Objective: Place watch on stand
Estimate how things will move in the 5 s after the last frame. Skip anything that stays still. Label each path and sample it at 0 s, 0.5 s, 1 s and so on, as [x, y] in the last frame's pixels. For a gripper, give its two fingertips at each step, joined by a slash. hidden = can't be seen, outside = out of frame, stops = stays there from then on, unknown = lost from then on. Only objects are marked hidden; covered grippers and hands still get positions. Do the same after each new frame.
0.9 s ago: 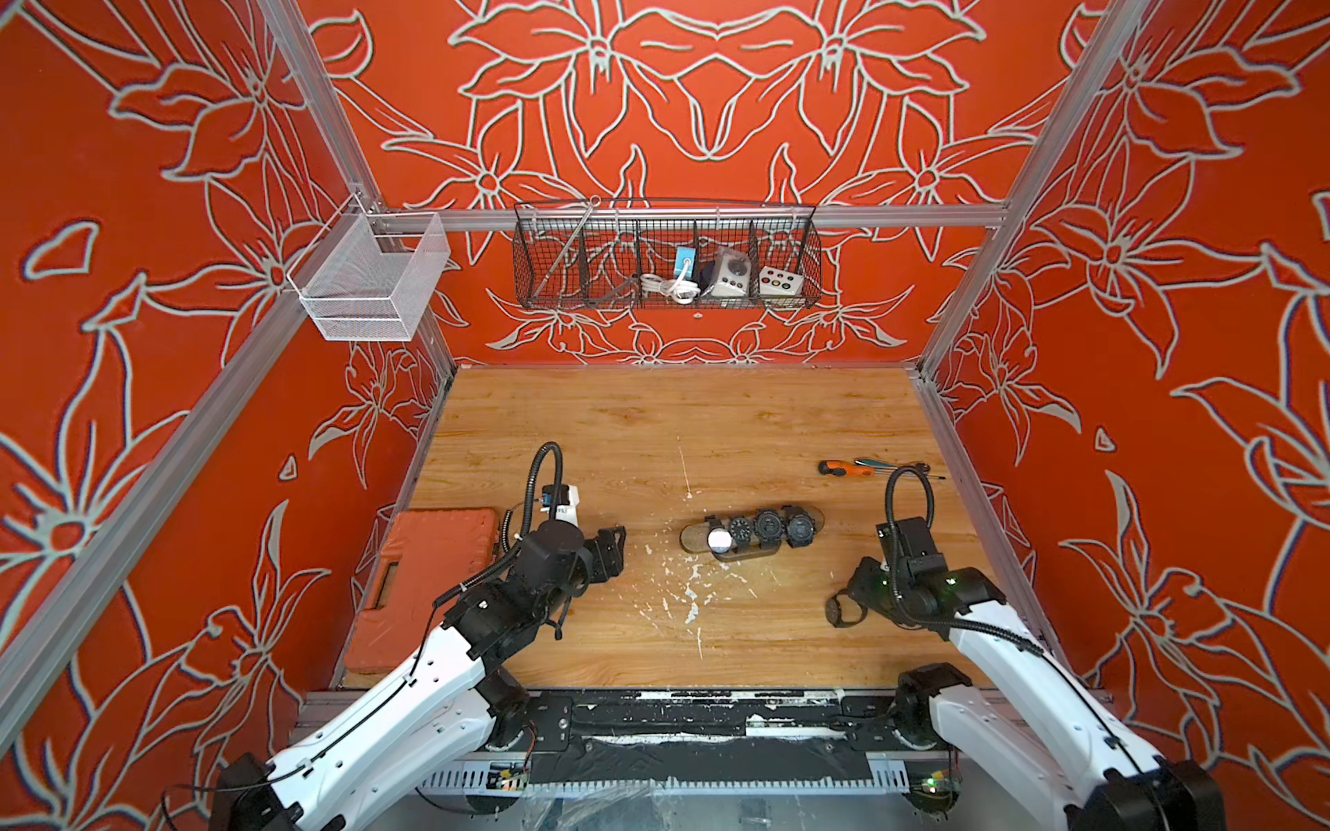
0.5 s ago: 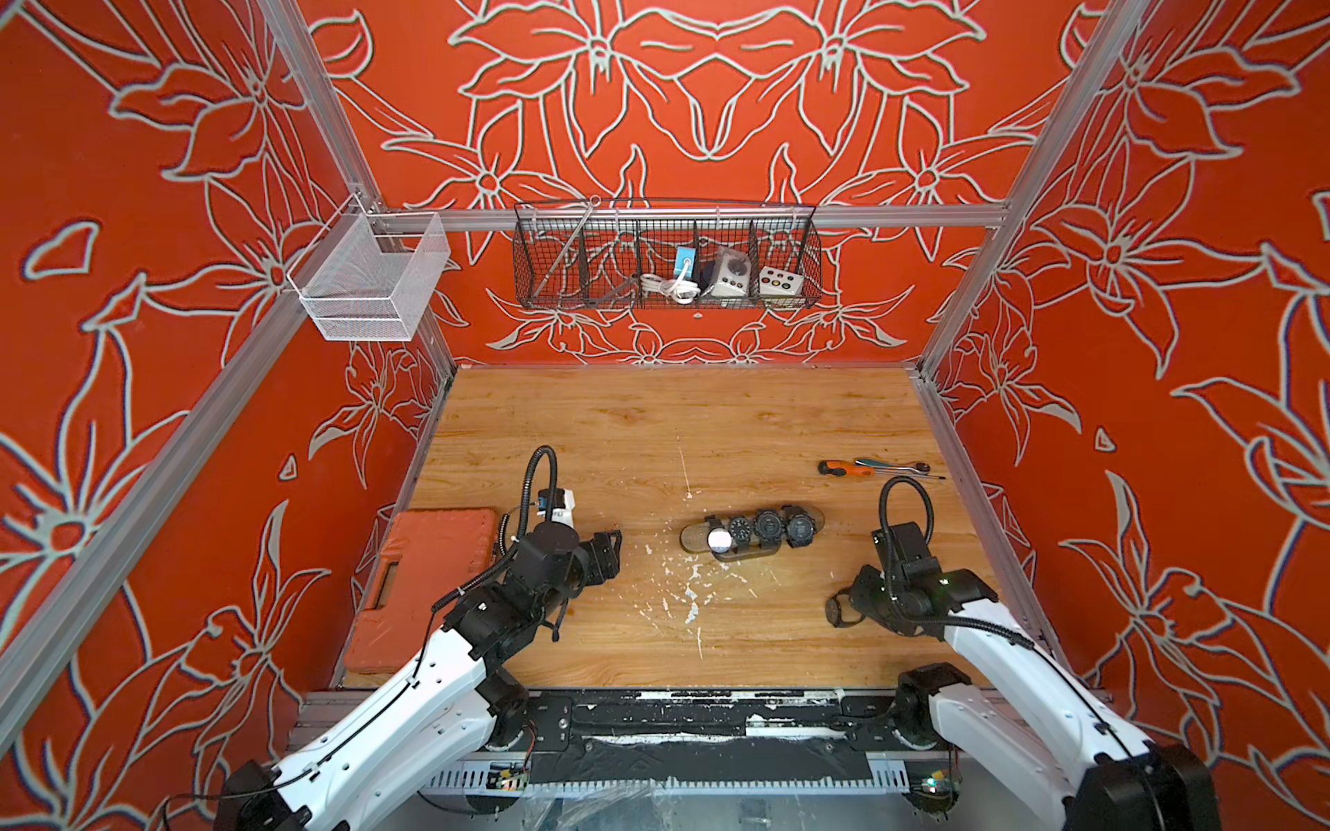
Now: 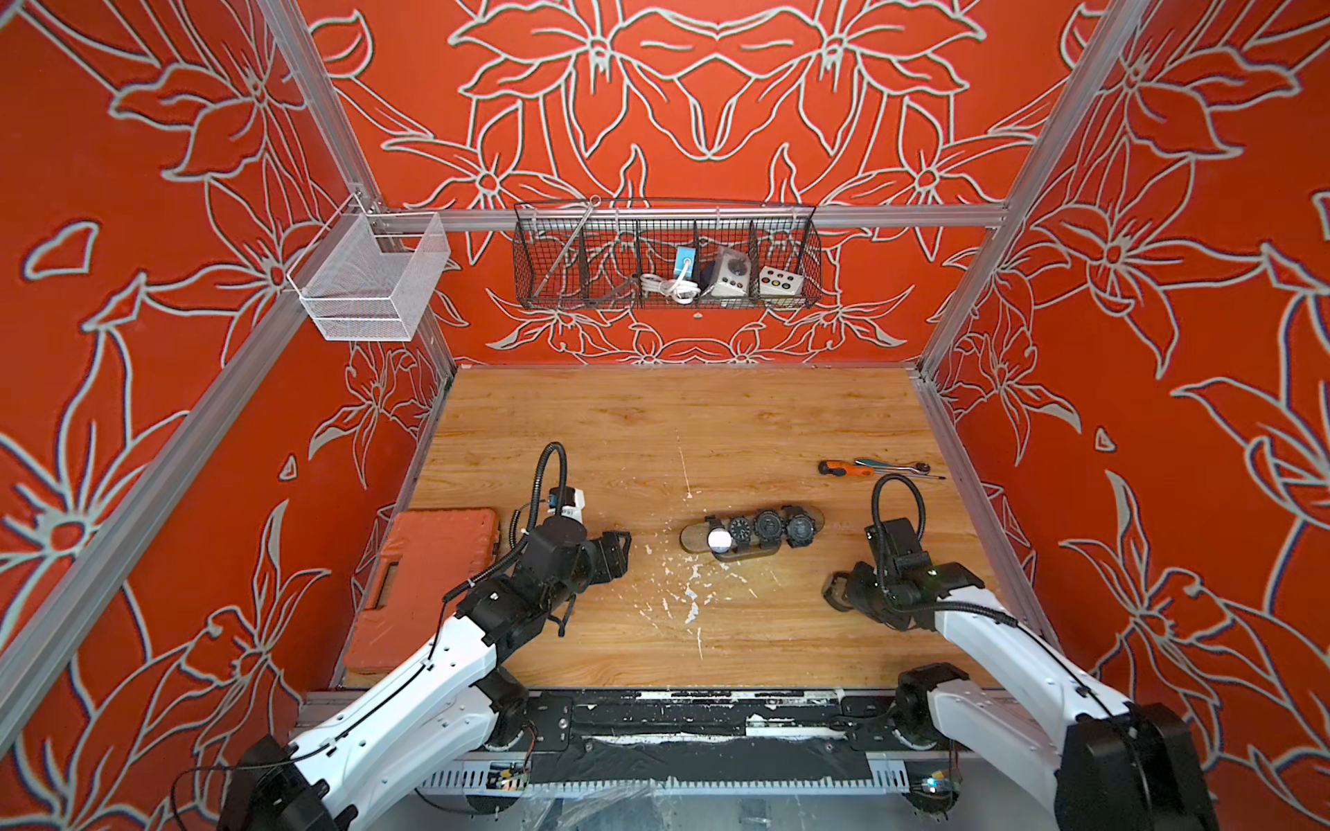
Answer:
black wristwatch: [838, 592] [833, 569] [824, 546] [800, 521] [773, 528] [761, 531] [754, 532] [751, 532] [748, 532] [727, 525] [705, 517]
left gripper: [630, 536]/[625, 569] [653, 531]/[642, 566] [683, 534]/[665, 568] [744, 565]/[719, 594] [763, 553]/[744, 584] [763, 538]/[753, 569] [760, 529]/[755, 559] [756, 524]/[753, 553] [752, 519]/[750, 546] [729, 515]/[726, 540] [706, 511]/[702, 534]
right gripper: [839, 584]/[848, 602] [841, 560]/[844, 581] [836, 537]/[836, 559] [806, 521]/[811, 538] [777, 519]/[781, 538] [764, 521]/[769, 540] [758, 520]/[766, 542] [758, 519]/[767, 545] [758, 517]/[769, 548] [767, 517]/[778, 549] [776, 517]/[788, 550]

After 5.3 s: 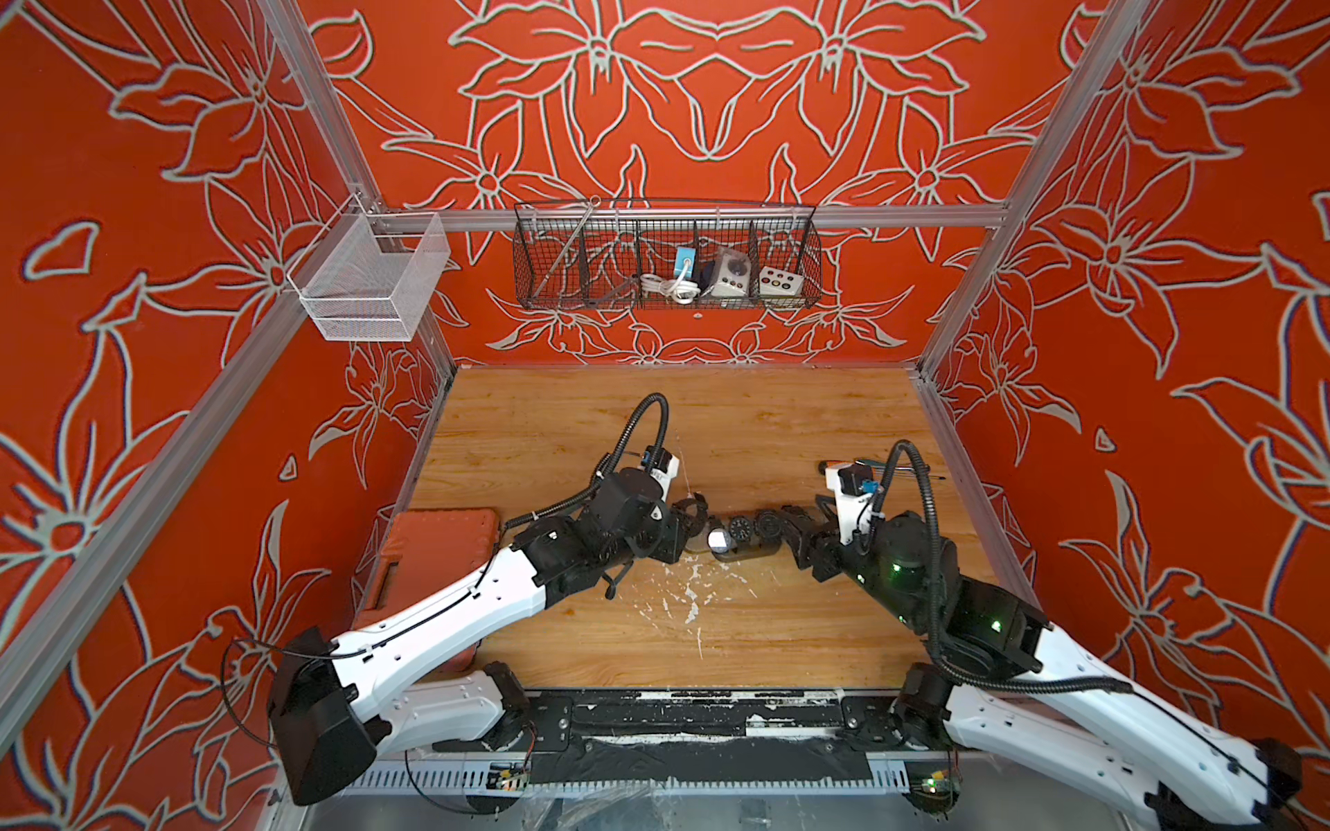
black wristwatch: [692, 513] [682, 517] [671, 521] [680, 528] [689, 535] [697, 541] stops
left gripper: [692, 509]/[688, 530] [682, 515]/[676, 536] [671, 521]/[665, 542] [682, 525]/[675, 545] [693, 529]/[686, 548] [704, 532]/[695, 551] [710, 533]/[700, 554] [713, 534]/[702, 555] [709, 533]/[700, 555] [681, 526]/[674, 551] [639, 518]/[634, 544]
right gripper: [781, 517]/[794, 551] [802, 507]/[808, 535] [823, 497]/[823, 519] [819, 497]/[819, 519] [816, 497]/[816, 519] [812, 497]/[813, 519] [812, 497]/[814, 519] [812, 497]/[815, 519] [820, 495]/[821, 519] [832, 494]/[832, 520] [844, 494]/[844, 521]

